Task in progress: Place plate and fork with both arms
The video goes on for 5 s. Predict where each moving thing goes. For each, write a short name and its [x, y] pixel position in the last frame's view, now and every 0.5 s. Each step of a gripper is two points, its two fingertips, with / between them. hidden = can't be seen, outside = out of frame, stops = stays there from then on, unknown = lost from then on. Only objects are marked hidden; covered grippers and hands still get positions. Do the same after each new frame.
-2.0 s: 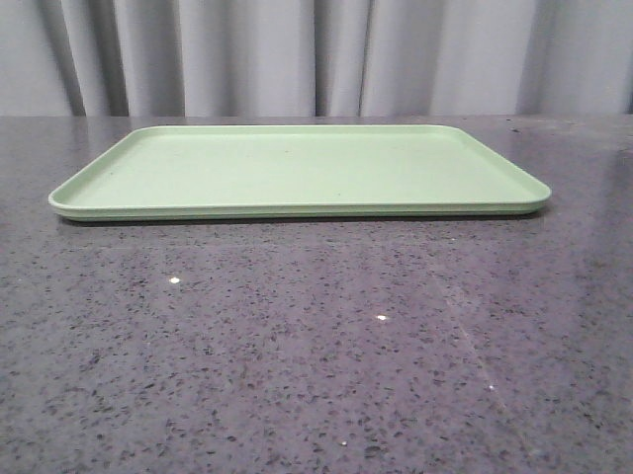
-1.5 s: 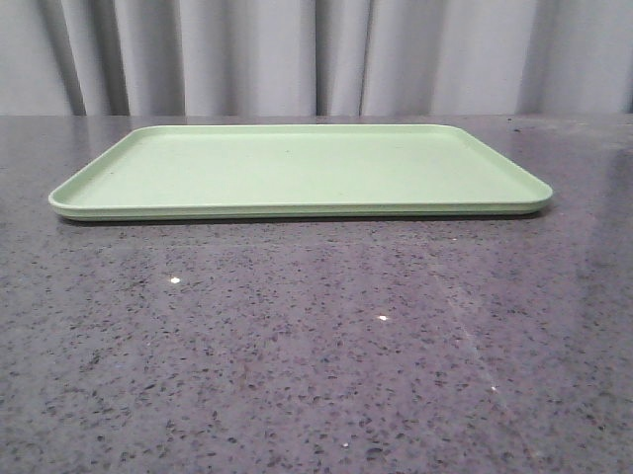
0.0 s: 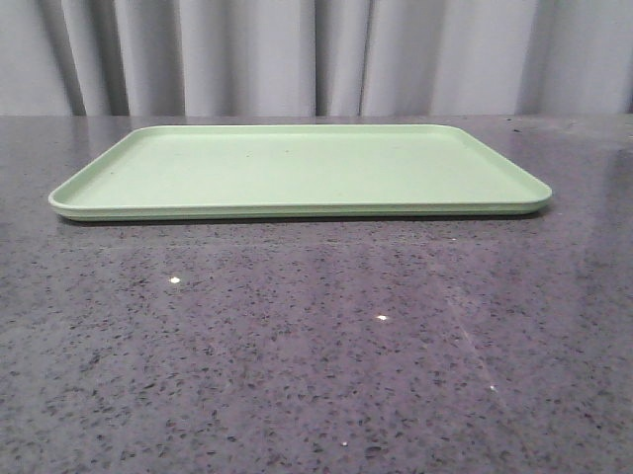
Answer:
pale pink plate: hidden hidden hidden hidden hidden hidden hidden hidden [8, 122] [102, 128] [221, 135]
robot's left gripper: outside outside outside outside outside outside outside outside outside outside [150, 76]/[153, 75]

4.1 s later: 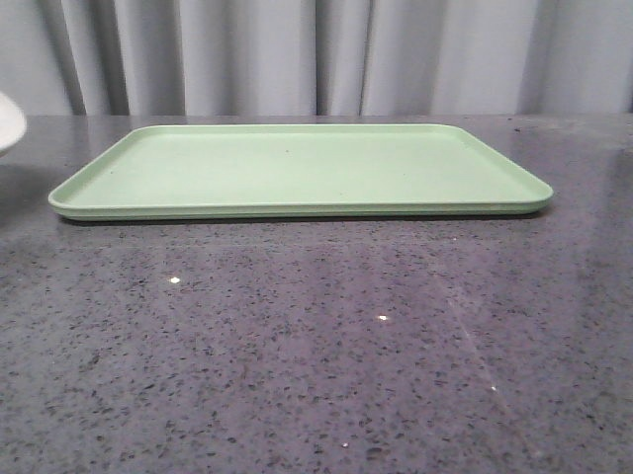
pale pink plate: [8, 122] [127, 130] [245, 137] [270, 152] stops
yellow plastic fork: hidden hidden [306, 141] [307, 150] stops
light blue plastic spoon: hidden hidden [279, 136] [280, 148] [283, 152] stops
robot's left gripper: outside outside [164, 94]/[166, 93] [171, 118]/[177, 115] [156, 119]/[187, 104] [97, 46]/[133, 32] outside outside outside stops
robot's right gripper: outside outside outside outside outside outside outside outside [325, 36]/[386, 52] [304, 118]/[361, 134] [298, 143]/[354, 158]

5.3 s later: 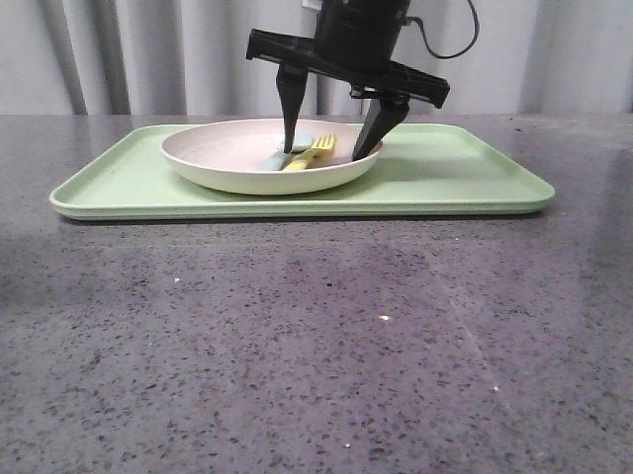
yellow plastic fork: [310, 154] [312, 153] [332, 148] [376, 139] [420, 129] [453, 125] [444, 145] [435, 164] stops
robot's right gripper: [298, 144]/[350, 159] [308, 156]/[336, 163] [321, 154]/[329, 156] [404, 61]/[413, 63] [467, 66]/[476, 67] [440, 129]/[449, 129] [425, 128]/[463, 130] [439, 43]/[479, 46] outside outside outside

